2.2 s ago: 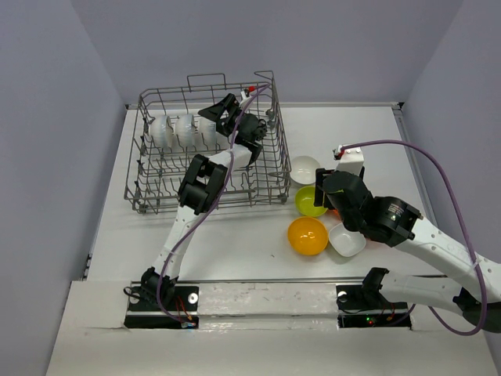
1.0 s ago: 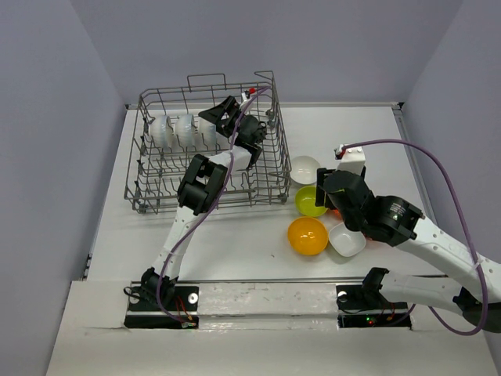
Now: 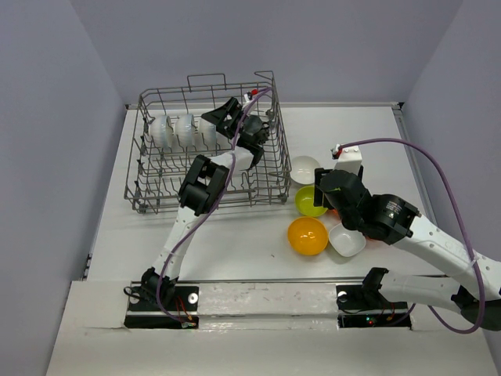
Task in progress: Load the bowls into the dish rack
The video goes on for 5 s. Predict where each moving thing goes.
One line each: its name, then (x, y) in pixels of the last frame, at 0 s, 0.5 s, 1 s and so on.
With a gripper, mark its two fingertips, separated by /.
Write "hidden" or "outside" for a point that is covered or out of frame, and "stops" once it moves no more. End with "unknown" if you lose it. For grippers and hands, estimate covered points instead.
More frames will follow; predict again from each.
robot's left gripper: (202, 116)/(211, 125) (205, 117)/(213, 126) (206, 117)/(214, 126) (209, 112)/(221, 121) (210, 116)/(227, 123) (206, 107)/(228, 112) (191, 123)/(219, 122) (184, 142)/(216, 139) (181, 160)/(213, 160) stops
robot's right gripper: (318, 185)/(339, 183) (318, 185)/(339, 183) (318, 185)/(339, 183) (316, 186)/(337, 184) (314, 185)/(336, 183) (313, 185)/(335, 183) (325, 178)/(350, 178) (357, 172)/(382, 179) (352, 172)/(375, 180) (331, 183)/(351, 190) (329, 195)/(345, 200)

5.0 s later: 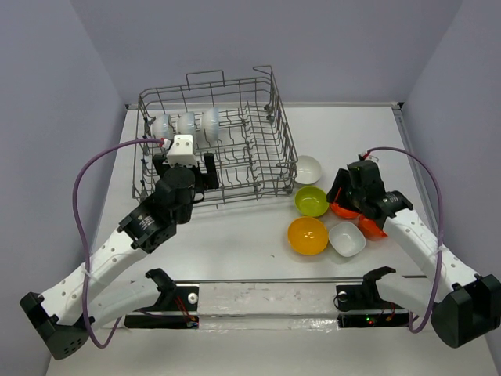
robot's right gripper: (329, 195)/(345, 200) (326, 200)/(340, 205) (323, 202)/(336, 206) (323, 200)/(336, 204) (324, 204)/(336, 208) (323, 204)/(336, 208) (320, 187)/(333, 192) (317, 179)/(330, 184) (319, 170)/(332, 176) (323, 167)/(335, 173) (323, 172)/(336, 177)

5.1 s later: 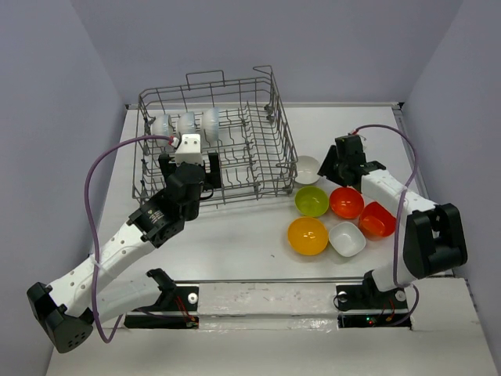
round white bowl: (305, 169) (305, 169) (306, 168) (308, 165) (320, 155) (317, 138) (273, 130) (254, 124) (250, 126) (244, 131) (242, 133)
robot's left gripper: (182, 165)/(212, 164) (182, 165)/(212, 164) (183, 165)/(213, 165) (183, 166)/(213, 165) (184, 166)/(214, 166) (195, 138)/(227, 136) (203, 136)/(234, 135) (200, 138)/(231, 136) (200, 140)/(231, 137) (207, 140)/(235, 138) (218, 139)/(227, 138)
robot's right gripper: (321, 171)/(333, 177) (314, 166)/(325, 171) (315, 168)/(323, 172) (320, 172)/(320, 172) (338, 163)/(338, 163) (351, 128)/(351, 128) (295, 123)/(295, 123) (277, 121)/(277, 121) (270, 125)/(270, 125) (265, 128)/(265, 128) (264, 129)/(264, 129)

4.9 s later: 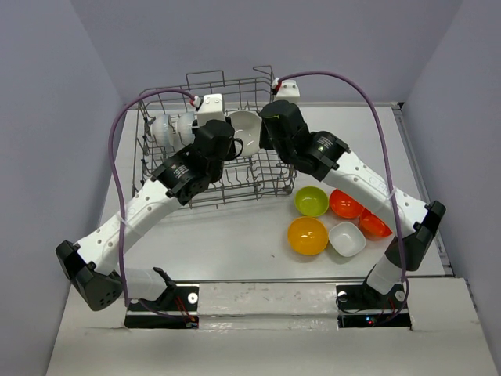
round white bowl: (242, 133) (240, 133) (238, 135) (233, 141) (209, 138) (182, 134) (163, 139) (147, 144) (143, 150) (141, 155) (144, 156)
robot's left gripper: (216, 139)/(228, 138) (221, 137)/(224, 137) (219, 139)/(222, 139) (211, 139)/(212, 139) (206, 138)/(207, 138) (158, 140)/(159, 140) (143, 140)/(143, 140) (134, 143)/(134, 143) (137, 151)/(138, 151) (129, 152)/(130, 152) (133, 154)/(134, 154)
robot's right gripper: (265, 129)/(265, 129) (263, 129)/(263, 129) (260, 132)/(260, 132) (252, 130)/(259, 130) (254, 129)/(265, 129) (297, 131)/(313, 133) (301, 143)/(316, 144) (315, 143)/(330, 145) (308, 164)/(323, 164) (297, 178)/(310, 177) (296, 178)/(310, 177)

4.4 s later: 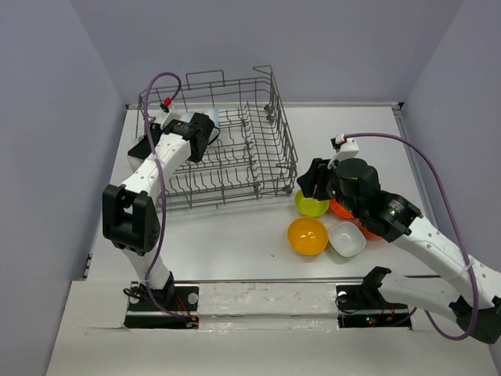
round white bowl: (141, 154) (143, 156) (147, 157) (146, 157) (143, 155) (153, 155) (167, 157) (197, 149) (211, 161) (217, 167) (216, 164)
robot's left gripper: (131, 153)/(132, 153) (132, 154)/(133, 154) (139, 156)/(140, 156) (136, 151)/(137, 151) (138, 152)/(139, 152) (113, 134)/(114, 133) (146, 146)/(147, 146) (160, 124)/(161, 124) (198, 151)/(199, 151) stops
robot's right gripper: (298, 178)/(312, 176) (296, 179)/(309, 177) (300, 177)/(314, 176) (304, 177)/(318, 176) (305, 178)/(319, 177) (300, 180)/(314, 179) (297, 177)/(311, 176) (283, 170)/(295, 168) (259, 156)/(270, 154) (251, 138)/(262, 136) (235, 159)/(245, 155)

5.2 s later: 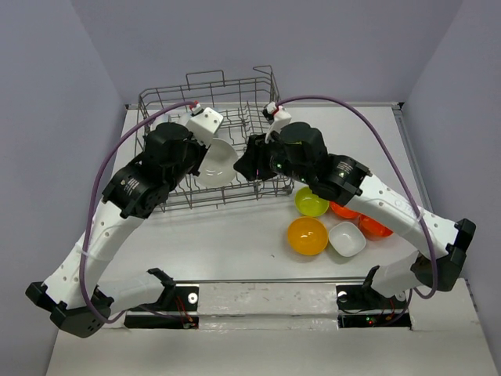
round white bowl: (215, 163) (214, 162) (214, 160) (216, 155) (217, 150) (215, 146) (216, 141) (217, 139) (214, 143) (211, 148) (188, 143)
robot's left gripper: (199, 147)/(199, 147) (198, 146)/(199, 147) (198, 144)/(199, 145) (198, 140)/(199, 141) (200, 137)/(200, 137) (196, 133)/(203, 136) (195, 132)/(203, 135) (196, 132)/(203, 135) (197, 128)/(201, 130) (193, 138)/(195, 139) (150, 135)/(152, 135)
robot's right gripper: (235, 164)/(245, 160) (225, 164)/(235, 161) (226, 158)/(228, 157) (229, 149)/(231, 149) (232, 142)/(234, 141) (230, 136)/(232, 135) (230, 129)/(233, 129) (231, 126)/(233, 125) (230, 127)/(232, 126) (225, 109)/(242, 106) (266, 128)/(285, 126)

